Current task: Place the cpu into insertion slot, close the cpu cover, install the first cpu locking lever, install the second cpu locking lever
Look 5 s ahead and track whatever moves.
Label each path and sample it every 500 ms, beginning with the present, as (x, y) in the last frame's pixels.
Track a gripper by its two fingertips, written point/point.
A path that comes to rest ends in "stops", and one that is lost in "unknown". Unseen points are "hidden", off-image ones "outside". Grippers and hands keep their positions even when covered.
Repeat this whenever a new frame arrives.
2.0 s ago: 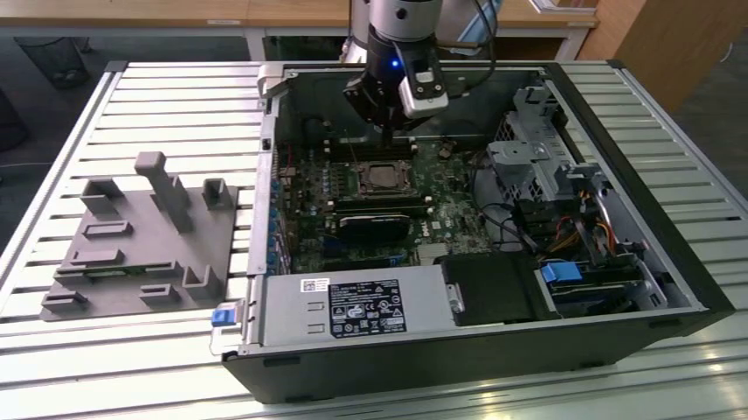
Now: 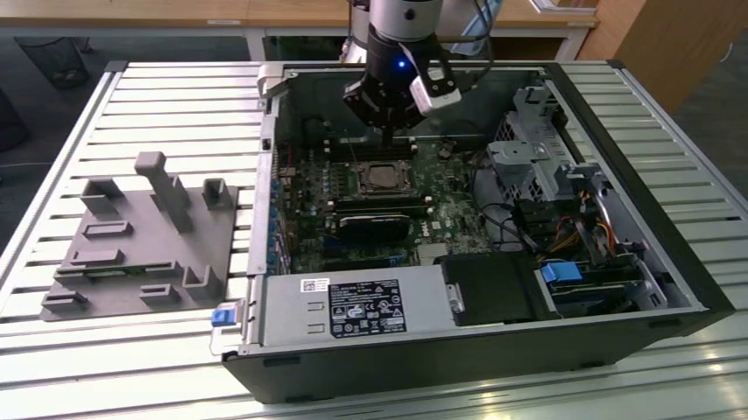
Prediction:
gripper: (385, 156)/(385, 156) (385, 156)/(385, 156) (385, 156)/(384, 156) (383, 157)/(383, 157) (375, 157)/(375, 157) (372, 158)/(371, 158) (359, 159)/(359, 159) (349, 160)/(349, 160) (343, 159)/(343, 159) (341, 155)/(340, 155) (340, 152)/(340, 152)

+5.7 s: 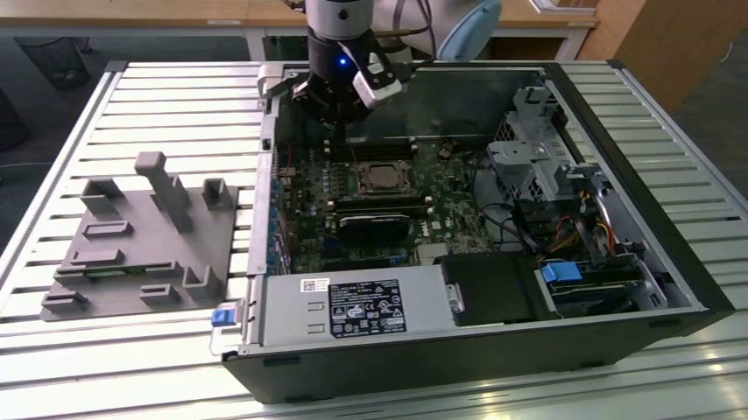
metal cpu locking lever: (353, 153) (353, 153) (353, 153) (354, 153) (356, 152) (361, 151) (369, 152) (375, 154) stops
gripper: (341, 150)/(340, 150) (341, 150)/(341, 150) (344, 150)/(343, 150) (347, 150)/(346, 150) (351, 150)/(351, 150) (358, 150)/(358, 150) (367, 149)/(367, 149) (368, 147)/(368, 147) (371, 149)/(371, 149) (373, 151)/(373, 151) (377, 153)/(377, 153)

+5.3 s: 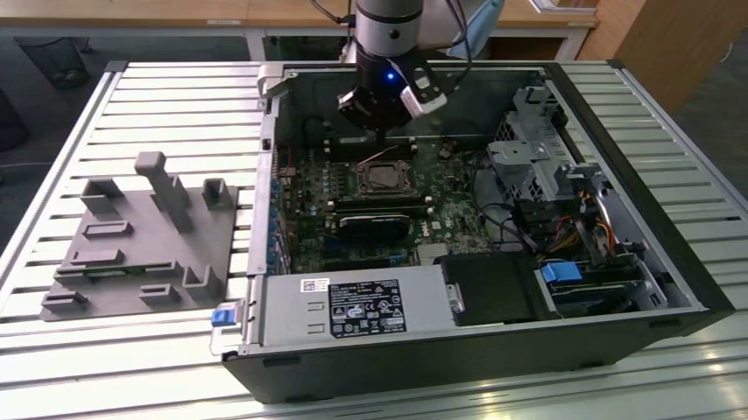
gripper: (379, 154)/(379, 154) (381, 155)/(380, 155) (381, 156)/(381, 156) (384, 156)/(384, 156) (386, 157)/(386, 157) (388, 158)/(388, 158) (389, 160)/(389, 160) stops

